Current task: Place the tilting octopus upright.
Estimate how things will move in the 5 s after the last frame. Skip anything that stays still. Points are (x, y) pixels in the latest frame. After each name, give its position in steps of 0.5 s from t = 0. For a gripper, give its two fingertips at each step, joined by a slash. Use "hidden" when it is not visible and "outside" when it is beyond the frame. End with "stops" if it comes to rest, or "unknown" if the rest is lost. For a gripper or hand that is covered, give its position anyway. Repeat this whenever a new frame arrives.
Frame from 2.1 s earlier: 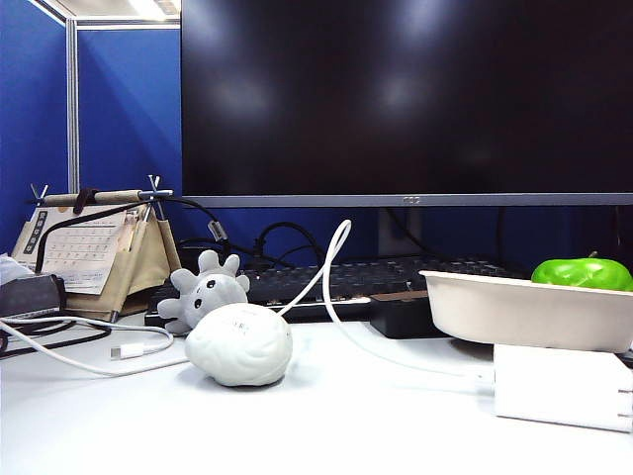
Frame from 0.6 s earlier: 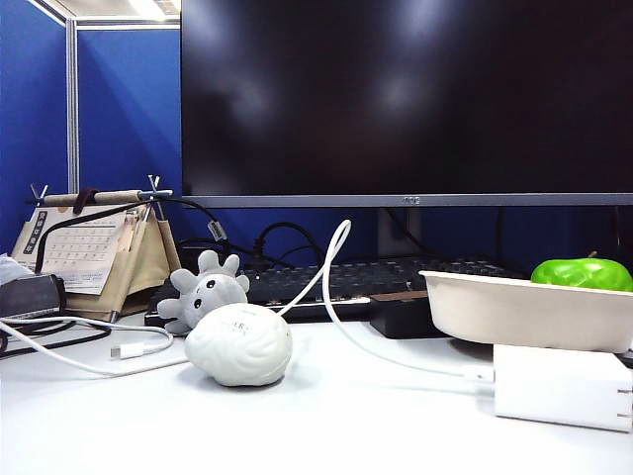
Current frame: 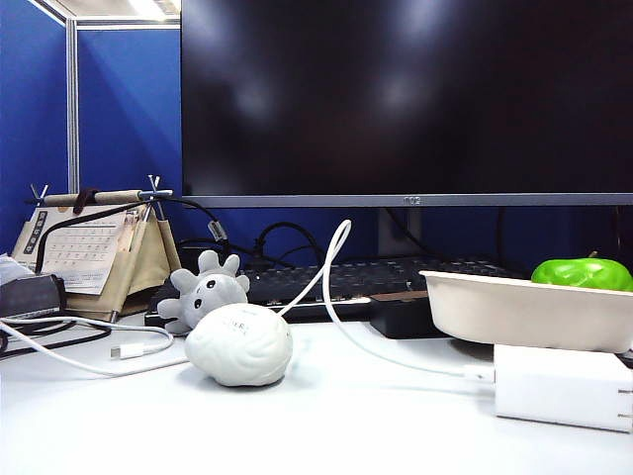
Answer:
robot's left gripper: outside outside outside (153, 70)/(154, 69) (139, 104)/(141, 102) (149, 205)/(164, 198) (156, 249)/(175, 240) (186, 252)/(214, 240) (185, 276)/(217, 263) (176, 274)/(205, 265) (180, 267)/(216, 256)
robot's right gripper: outside outside outside outside (436, 95)/(437, 95) (358, 139)/(359, 140) (356, 134)/(357, 135) (356, 134)/(356, 135) (358, 139)/(359, 140) stops

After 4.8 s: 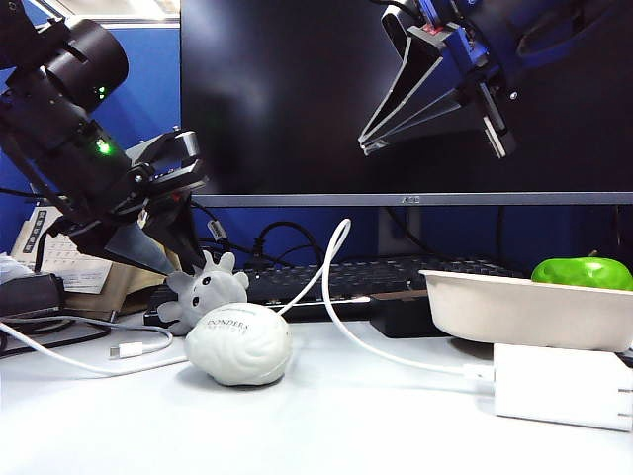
gray plush octopus keychain: (205, 295) (224, 294) (234, 295) (253, 295) (262, 295) (259, 289) (259, 233) (277, 199) (298, 151) (310, 121) (311, 123)
robot's left gripper: (174, 272)/(203, 265) (181, 267)/(216, 256) (190, 269)/(224, 256) (236, 272)/(269, 260) (248, 275)/(256, 272) (250, 274)/(251, 273) (243, 199)/(244, 198) (269, 157)/(270, 155) (275, 135)/(276, 133) (289, 86)/(290, 84) (287, 100)/(288, 98)
robot's right gripper: (361, 142)/(361, 143) (361, 142)/(361, 143) (361, 142)/(361, 143) (361, 143)/(361, 143) (361, 143)/(361, 143) (361, 143)/(361, 143) (361, 143)/(361, 143) (367, 151)/(368, 152) (368, 153)/(369, 154) (355, 133)/(370, 156) (336, 98)/(366, 153)

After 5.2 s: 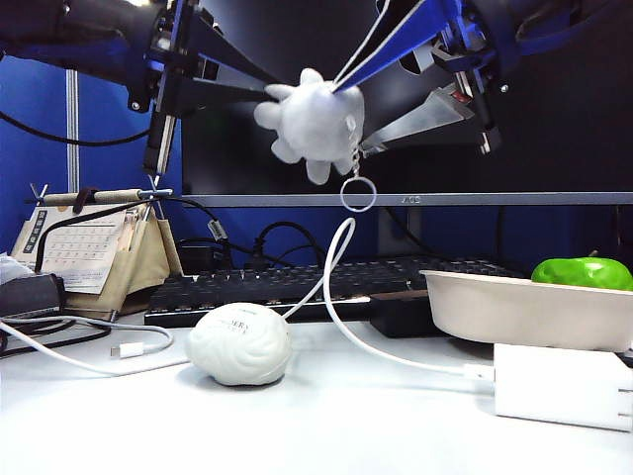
gray plush octopus keychain: (312, 125) (315, 118) (342, 104) (343, 108) (344, 113) (339, 125) (339, 127) (339, 124) (337, 122) (338, 120) (334, 115)
robot's left gripper: (290, 94)/(291, 92) (292, 85)/(293, 83) (319, 67)/(320, 65) (325, 67)/(326, 64) (323, 76)/(323, 74) (316, 100)/(316, 98) (319, 108)/(320, 106) (320, 109)/(320, 107) (321, 106)/(322, 104) (317, 116)/(326, 88) (300, 143)/(321, 92)
robot's right gripper: (332, 91)/(361, 146) (320, 70)/(364, 153) (315, 51)/(356, 144) (314, 46)/(354, 142) (323, 73)/(363, 151) (321, 68)/(361, 149) (323, 73)/(360, 148) (327, 83)/(356, 138) (329, 87)/(354, 135) (331, 91)/(355, 136) (331, 92)/(354, 135)

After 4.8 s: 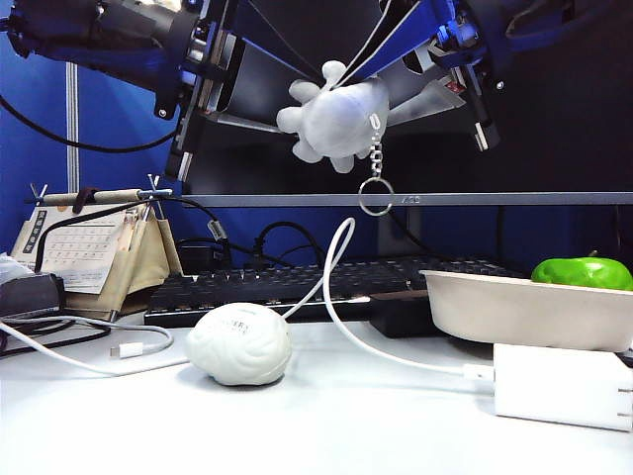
gray plush octopus keychain: (334, 117) (333, 111) hidden hidden hidden (548, 47) (584, 100) (625, 177) (631, 232) hidden hidden
robot's left gripper: (308, 136)/(327, 84) (286, 101)/(299, 51) outside outside outside outside outside outside outside outside outside
robot's right gripper: (331, 92)/(354, 135) (330, 91)/(354, 134) (332, 22)/(352, 71) outside outside outside/(551, 37) (562, 56)/(617, 96) (611, 135)/outside outside outside outside

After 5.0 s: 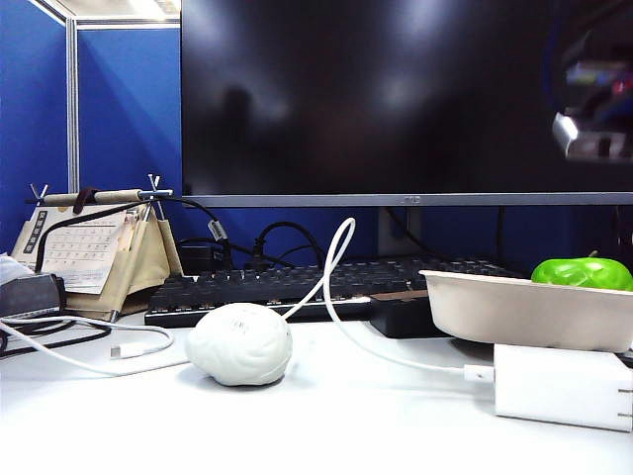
robot's right gripper: outside outside outside outside outside outside (603, 328)/outside (566, 188)/outside outside outside outside

